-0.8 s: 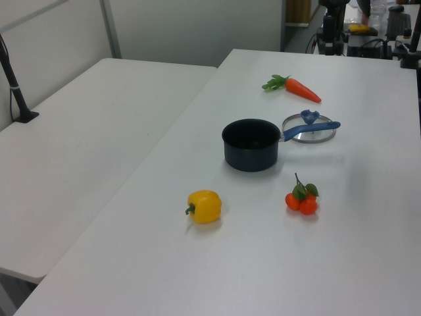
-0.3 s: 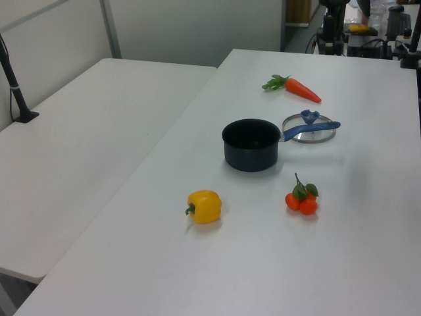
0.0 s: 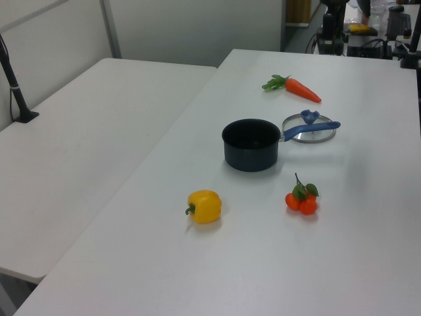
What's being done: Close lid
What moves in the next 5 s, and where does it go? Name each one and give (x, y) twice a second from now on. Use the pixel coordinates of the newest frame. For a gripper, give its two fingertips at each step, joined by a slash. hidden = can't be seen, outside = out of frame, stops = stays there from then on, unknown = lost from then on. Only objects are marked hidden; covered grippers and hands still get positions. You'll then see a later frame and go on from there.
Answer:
glass lid with blue knob: (309, 127) (309, 127) (309, 127) (309, 127) (309, 127) (309, 126) (305, 110) (289, 86) (265, 99) (254, 118) (252, 126)
gripper: (336, 38)/(328, 52) (330, 57)/(323, 71) (324, 87)/(318, 101) (315, 103)/(309, 117) (314, 109)/(309, 121) (313, 111)/(309, 120) (310, 100)/(305, 109) (297, 64)/(290, 72) (268, 85)/(264, 94) (257, 104)/(253, 113) (257, 109)/(253, 118)

